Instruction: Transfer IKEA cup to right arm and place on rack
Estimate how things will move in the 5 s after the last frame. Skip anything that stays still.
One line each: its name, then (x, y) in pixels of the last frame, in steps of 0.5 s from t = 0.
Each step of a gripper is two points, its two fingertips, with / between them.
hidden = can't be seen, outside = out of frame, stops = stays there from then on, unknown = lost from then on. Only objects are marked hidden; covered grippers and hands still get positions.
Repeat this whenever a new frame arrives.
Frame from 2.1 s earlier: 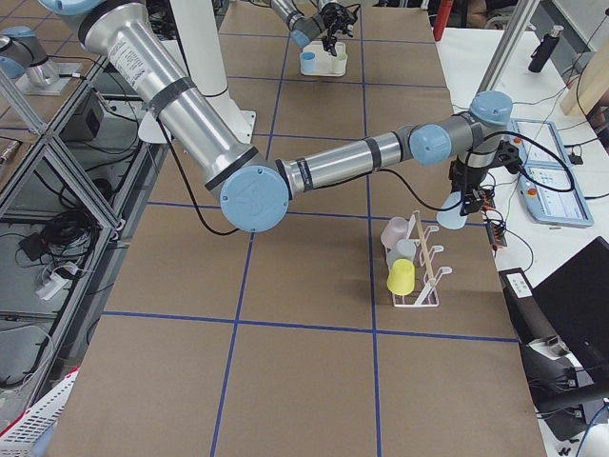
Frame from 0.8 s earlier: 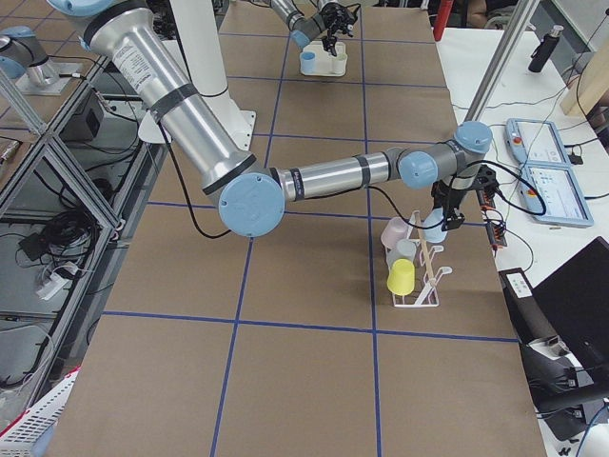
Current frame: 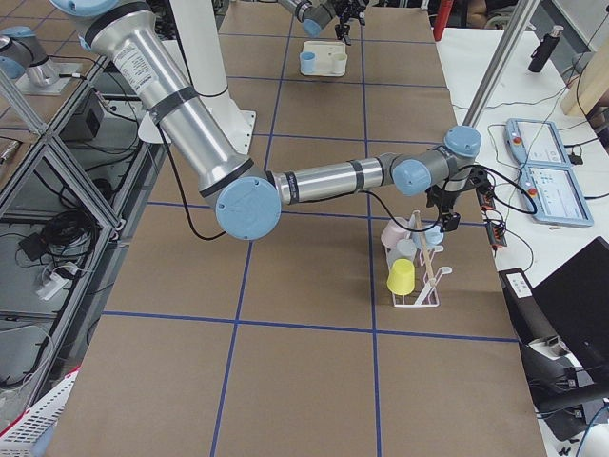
light blue cup: (307, 63) (307, 63) (307, 63) (307, 63) (307, 63) (307, 63) (307, 63) (314, 49) (326, 50) (340, 59) (349, 49)
robot's left gripper: (347, 45)/(360, 26) (356, 30)/(364, 18) (341, 37)/(345, 33) (316, 45)/(318, 46) (304, 51)/(306, 55) (303, 54)/(306, 60) (304, 57)/(304, 59) (306, 42)/(306, 42) (325, 42)/(325, 42) (338, 56)/(338, 56) (341, 51)/(341, 51)
robot's right gripper: (429, 207)/(442, 230) (432, 179)/(443, 202) (421, 159)/(428, 183) (410, 157)/(416, 180) (407, 159)/(413, 182) (406, 161)/(412, 183) (406, 161)/(412, 184) (407, 161)/(412, 184) (406, 154)/(411, 177) (396, 109)/(394, 135) (381, 55)/(375, 85)

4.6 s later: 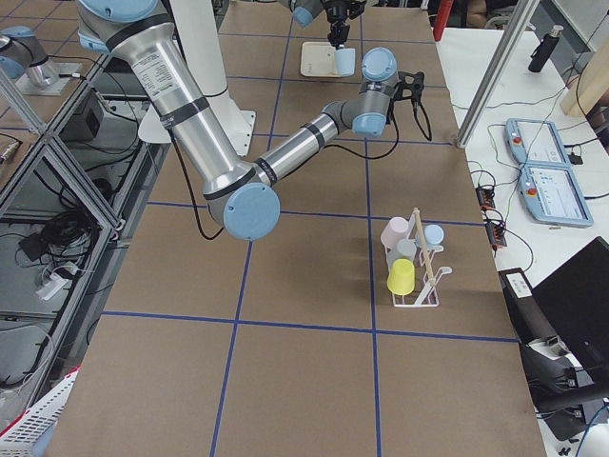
light blue cup: (344, 62) (351, 44) (350, 31) (347, 20) (340, 17) (336, 16) (336, 17) (335, 17) hidden hidden hidden
robot's left gripper: (338, 58)/(338, 58) (342, 47)/(343, 47) (341, 38)/(342, 37) (336, 26)/(337, 26) (327, 25)/(328, 24) (326, 24)/(327, 23) (325, 25)/(325, 24) (325, 25)/(326, 24) (324, 31)/(337, 16) (333, 36)/(349, 15) (338, 44)/(353, 24)
robot's right gripper: (393, 90)/(389, 117) (377, 46)/(371, 76) (360, 22)/(355, 50) (350, 14)/(345, 41) (344, 8)/(340, 36) (341, 9)/(338, 36) (342, 10)/(339, 35) (342, 12)/(340, 33) (343, 14)/(341, 34) (355, 43)/(354, 63) (393, 91)/(392, 112)

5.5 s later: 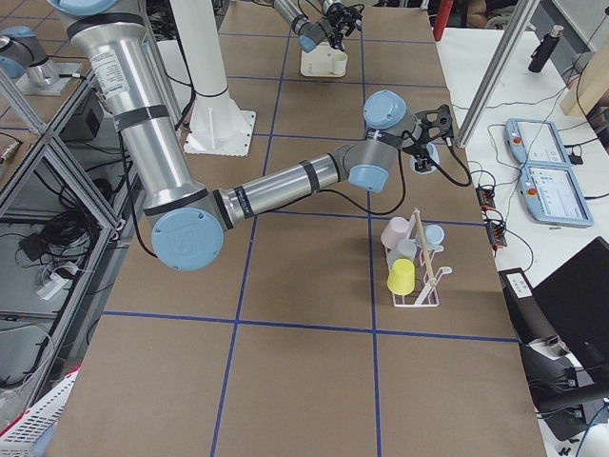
light blue cup: (424, 158) (438, 219) (449, 232) (449, 238) (445, 241) (442, 244) (441, 246) (440, 249) (438, 250) (437, 252) (434, 254)
robot's left gripper: (341, 51)/(356, 31) (344, 61)/(357, 43) (349, 65)/(359, 52) (349, 65)/(359, 54) (349, 65)/(359, 54) (349, 65)/(359, 53) stops
robot's right gripper: (427, 142)/(430, 163) (441, 199)/(450, 218) (459, 225)/(468, 245) (457, 221)/(465, 241) (450, 227)/(457, 246) (449, 228)/(456, 247) (447, 231)/(454, 250) (446, 233)/(453, 252) (444, 236)/(452, 253) (441, 233)/(448, 250) (442, 222)/(453, 246)

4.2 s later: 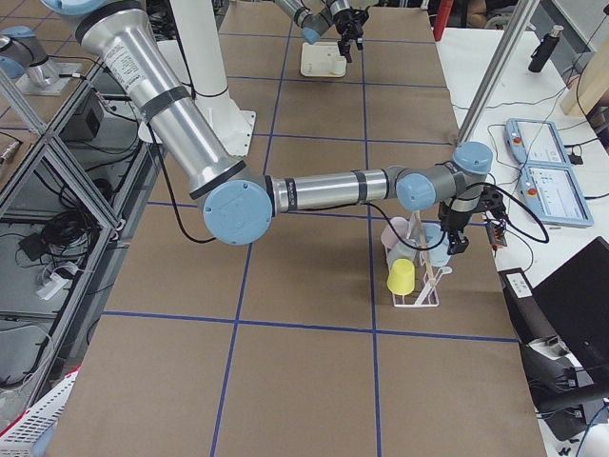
cream cup: (339, 63) (339, 63) (339, 63) (339, 63) (339, 63) (339, 63) (339, 63) (339, 63) (343, 57) (347, 52) (347, 50)
robot's left gripper: (347, 63)/(357, 51) (347, 62)/(357, 50) (350, 59)/(359, 46) (361, 41)/(368, 33) (360, 37)/(365, 37) (350, 38)/(353, 45) (339, 47)/(341, 55) (334, 57)/(335, 63) (334, 54)/(334, 54) (338, 42)/(338, 42) (341, 52)/(342, 52)
robot's right gripper: (442, 235)/(450, 253) (442, 229)/(449, 247) (444, 217)/(455, 241) (451, 179)/(457, 204) (435, 157)/(438, 182) (427, 155)/(430, 179) (425, 154)/(428, 179) (425, 155)/(428, 179) (425, 153)/(429, 178) (424, 146)/(427, 171) (397, 104)/(395, 128)

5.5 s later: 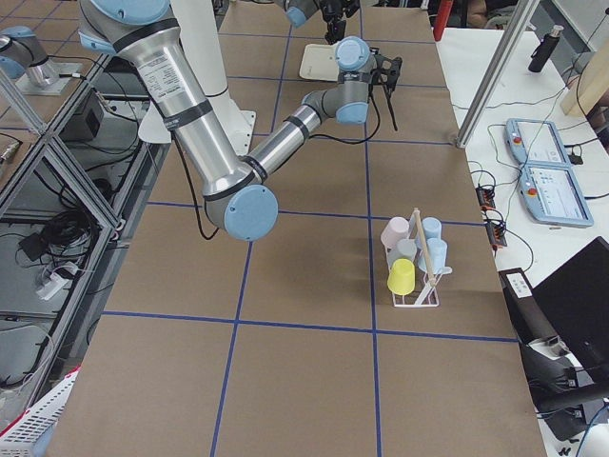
cream cup: (343, 54) (343, 34) (336, 24) (329, 16) (324, 11) (322, 12) (320, 13) (319, 13) (320, 14) (321, 14) hidden
robot's left gripper: (336, 56)/(337, 55) (335, 43)/(335, 42) (329, 26)/(329, 26) (321, 16)/(322, 15) (312, 18)/(312, 17) (309, 20)/(310, 19) (309, 21)/(309, 21) (308, 22)/(309, 21) (308, 21)/(309, 21) (303, 24)/(316, 12) (320, 41)/(335, 21)
robot's right gripper: (378, 68)/(371, 95) (356, 42)/(349, 71) (329, 24)/(325, 51) (326, 12)/(322, 40) (325, 11)/(321, 38) (323, 7)/(319, 33) (321, 5)/(317, 31) (322, 5)/(318, 31) (323, 9)/(319, 29) (325, 10)/(322, 29) (355, 43)/(353, 63)

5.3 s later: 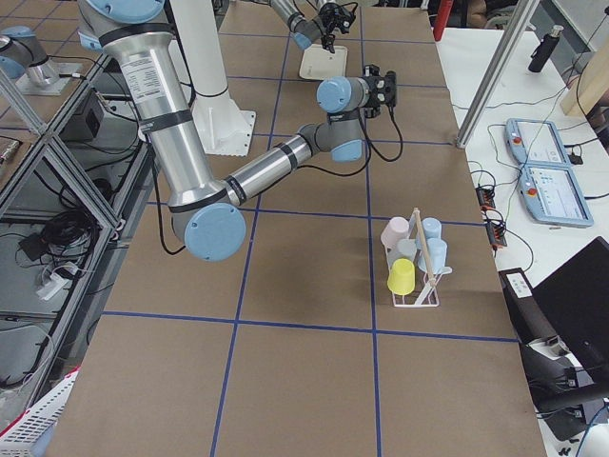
cream cup: hidden hidden (471, 219) (487, 254) (469, 262) (453, 270) (446, 276) (441, 280) stops
robot's left gripper: (331, 53)/(343, 34) (339, 61)/(350, 44) (341, 65)/(352, 49) (341, 67)/(353, 51) (341, 67)/(353, 52) (341, 67)/(352, 51) (341, 67)/(352, 51) (341, 67)/(352, 51) (342, 66)/(354, 51) (356, 65)/(364, 55) (373, 44)/(377, 44)
robot's right gripper: (383, 82)/(383, 103) (432, 144)/(436, 165) (479, 211)/(487, 232) (490, 238)/(498, 259) (470, 246)/(476, 268) (457, 253)/(464, 275) (447, 258)/(453, 279) (443, 267)/(450, 287) (446, 256)/(457, 283) (444, 223)/(454, 250) (429, 217)/(437, 245)

